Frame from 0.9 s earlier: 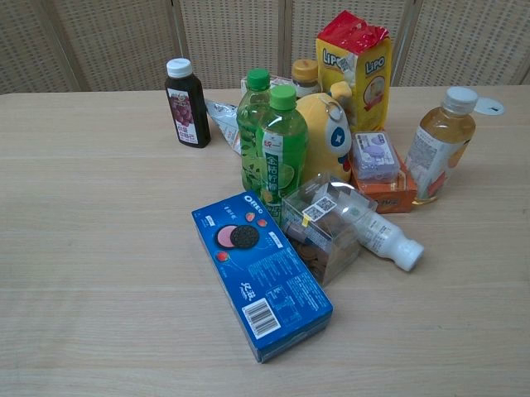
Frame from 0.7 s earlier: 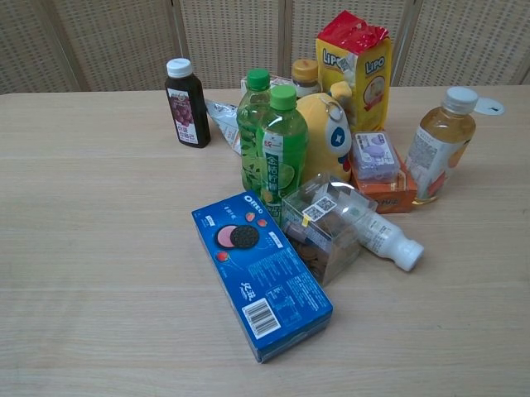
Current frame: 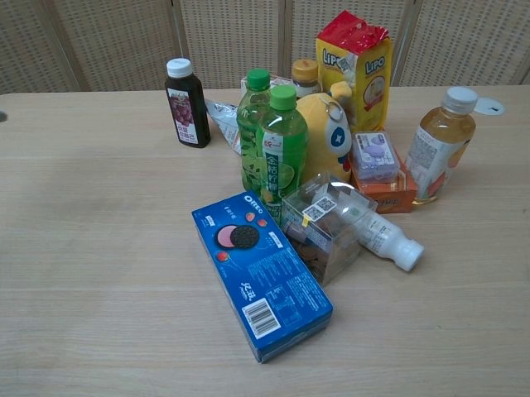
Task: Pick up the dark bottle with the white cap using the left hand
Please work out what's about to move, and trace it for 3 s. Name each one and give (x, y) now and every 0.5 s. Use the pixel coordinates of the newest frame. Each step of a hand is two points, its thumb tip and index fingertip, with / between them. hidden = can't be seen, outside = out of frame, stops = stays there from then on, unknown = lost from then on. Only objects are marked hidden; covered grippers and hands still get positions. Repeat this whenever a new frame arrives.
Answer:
dark juice bottle with white cap: (187, 105) (187, 105) (187, 105) (187, 105) (178, 103) (153, 64) (109, 17)
left robot hand: (6, 117)/(0, 37) (128, 103)/(109, 25) (164, 104)/(143, 41) (180, 111)/(164, 60) (183, 107)/(170, 71) (160, 63)/(146, 35) outside

